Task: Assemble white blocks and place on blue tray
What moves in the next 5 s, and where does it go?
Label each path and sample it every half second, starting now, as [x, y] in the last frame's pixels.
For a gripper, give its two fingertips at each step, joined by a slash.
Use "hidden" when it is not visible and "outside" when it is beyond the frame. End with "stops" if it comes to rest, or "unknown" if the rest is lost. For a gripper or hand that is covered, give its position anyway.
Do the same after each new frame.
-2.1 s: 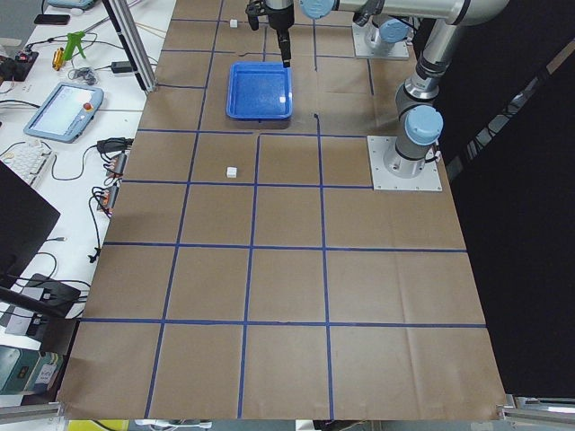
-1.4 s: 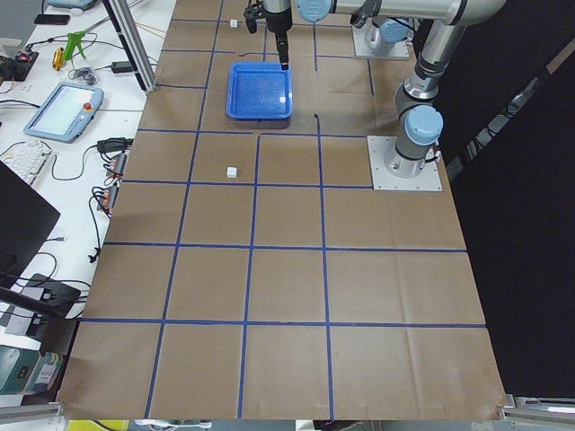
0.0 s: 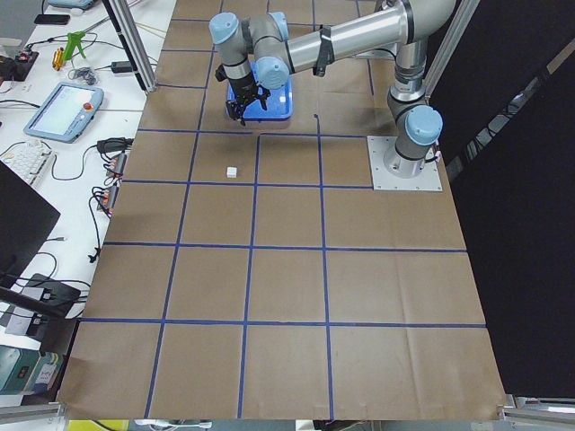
white block: [232, 172] [232, 172] [232, 172] [232, 172] [232, 172] [234, 162] [238, 144] [242, 125] [254, 104] [262, 92] [263, 92]
robot's left gripper: [244, 125]/[264, 112] [223, 145]/[247, 139] [219, 157]/[243, 154] [219, 165]/[242, 163] [223, 170]/[245, 169] [227, 173]/[243, 172] [229, 169]/[238, 169] [237, 132]/[246, 132] [254, 101]/[262, 100] [262, 95]/[270, 94] [263, 95]/[271, 95]
robot's right gripper: outside outside outside outside outside outside [241, 11]/[223, 10] [244, 21]/[227, 20] stops

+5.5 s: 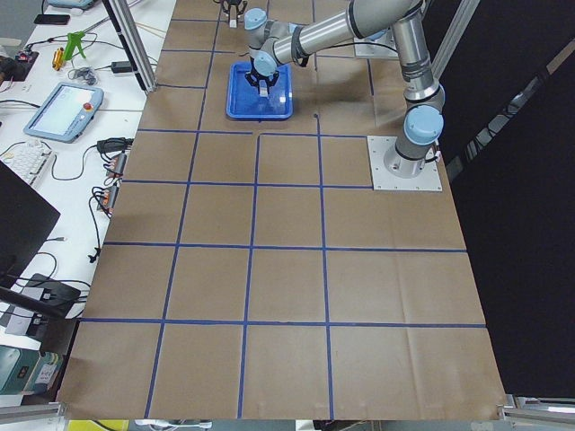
white block: [234, 23] [234, 15] [234, 8] [242, 13] [250, 20] [257, 30] [256, 51] [257, 68] [260, 79] [262, 85] [262, 86]
robot's left gripper: [261, 94]/[269, 94] [261, 95]/[269, 95] [258, 94]/[272, 94] [253, 85]/[270, 85] [264, 71]/[283, 67] [274, 64]/[292, 53] [280, 66]/[286, 50] [279, 70]/[281, 53] [278, 78]/[279, 61] [283, 77]/[285, 60] [274, 79]/[276, 62]
robot's right gripper: [240, 25]/[230, 24] [237, 21]/[230, 20] [239, 10]/[232, 10] [249, 1]/[242, 1] [261, 11]/[253, 12] [263, 31]/[256, 31] [263, 53]/[255, 52] [262, 72]/[254, 71] [264, 83]/[257, 82] [269, 89]/[261, 88] [269, 90]/[261, 89]

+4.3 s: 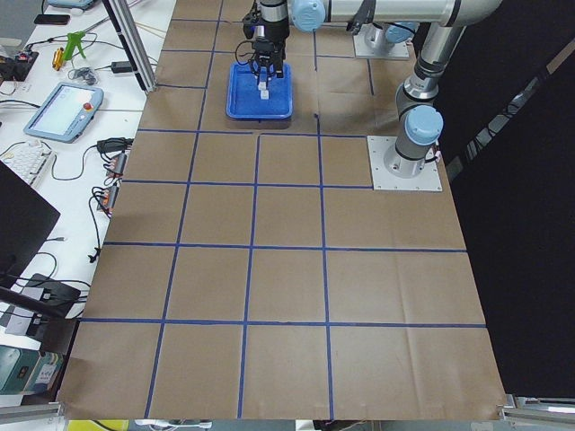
robot's left gripper: [280, 78]/[282, 61] [280, 78]/[281, 61] [272, 78]/[273, 61] [269, 81]/[270, 65] stops

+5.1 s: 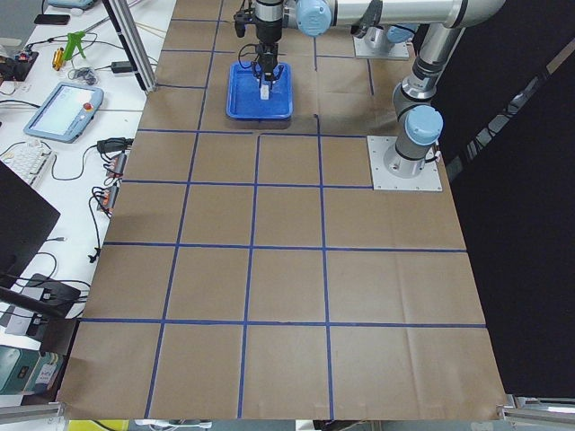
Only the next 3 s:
robot's right gripper: [272, 91]/[262, 89] [275, 89]/[259, 87] [278, 79]/[258, 77] [284, 50]/[266, 49] [279, 21]/[266, 14] outside outside

